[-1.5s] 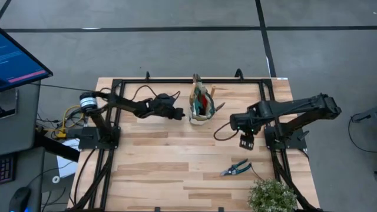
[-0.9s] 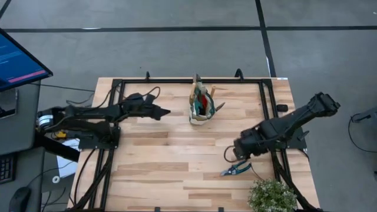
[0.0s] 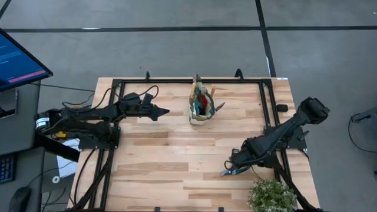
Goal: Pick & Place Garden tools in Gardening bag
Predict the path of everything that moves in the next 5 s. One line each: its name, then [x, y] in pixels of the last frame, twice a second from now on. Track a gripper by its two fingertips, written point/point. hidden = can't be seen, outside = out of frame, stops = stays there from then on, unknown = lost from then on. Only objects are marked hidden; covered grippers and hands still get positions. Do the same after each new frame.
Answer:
teal pruning shears: [237, 169] [236, 169] [234, 169] [227, 155] [219, 141] [207, 134] [197, 128] [211, 144] [231, 112] [274, 59] [253, 52]
robot's left gripper: [169, 110]/[169, 110] [169, 111]/[169, 111] [169, 110]/[169, 110] [168, 106]/[168, 106] [168, 106]/[168, 106] [168, 106]/[168, 106] [168, 106]/[168, 106] stops
robot's right gripper: [245, 161]/[254, 163] [242, 167]/[251, 169] [238, 166]/[243, 168] [237, 162]/[239, 162] [223, 138]/[225, 138] [211, 126]/[212, 126] [195, 122]/[196, 120] [206, 142]/[204, 139] [228, 105]/[227, 102] [277, 47]/[276, 46] [258, 29]/[258, 28]

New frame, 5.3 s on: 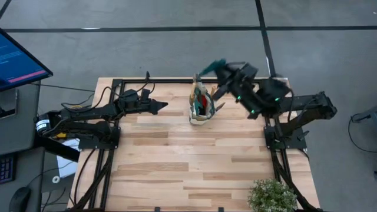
teal pruning shears: [213, 67] [203, 97] [198, 106] [190, 122] [201, 131] [199, 118] [196, 108] [196, 104] [196, 105] [194, 105] [192, 105]
robot's left gripper: [168, 103]/[168, 103] [160, 96]/[160, 96] [146, 98]/[146, 98] [138, 101]/[138, 101] [140, 106]/[140, 106] stops
robot's right gripper: [215, 61]/[217, 59] [209, 88]/[211, 87] [204, 100]/[206, 100] [193, 117]/[195, 116] [204, 125]/[206, 125] [214, 116]/[216, 116] [207, 107]/[209, 107] [201, 101]/[203, 101] [205, 99]/[207, 99] [203, 101]/[205, 101] [197, 102]/[199, 101]

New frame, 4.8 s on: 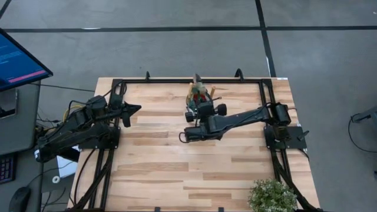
robot's left gripper: [142, 106]/[142, 107] [142, 107]/[142, 107] [142, 107]/[142, 107] [142, 106]/[142, 107] [142, 106]/[142, 106] [142, 106]/[142, 106] [142, 103]/[142, 103] [132, 91]/[132, 91] [135, 88]/[135, 88] [148, 90]/[148, 90] [127, 88]/[127, 88]
robot's right gripper: [201, 100]/[203, 100] [196, 105]/[198, 104] [195, 107]/[197, 107] [194, 110]/[198, 108] [192, 110]/[200, 106] [193, 106]/[202, 102] [201, 95]/[211, 90] [228, 78]/[238, 72] [252, 84]/[256, 77] [257, 99]/[257, 95] [256, 101]/[257, 98]

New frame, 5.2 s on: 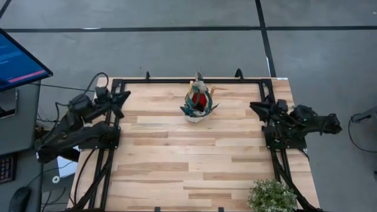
robot's left gripper: [129, 91]/[129, 91] [139, 93]/[139, 93] [145, 100]/[145, 100] [147, 105]/[147, 105] stops
robot's right gripper: [251, 104]/[252, 102] [244, 110]/[244, 110] [238, 118]/[238, 118] stops

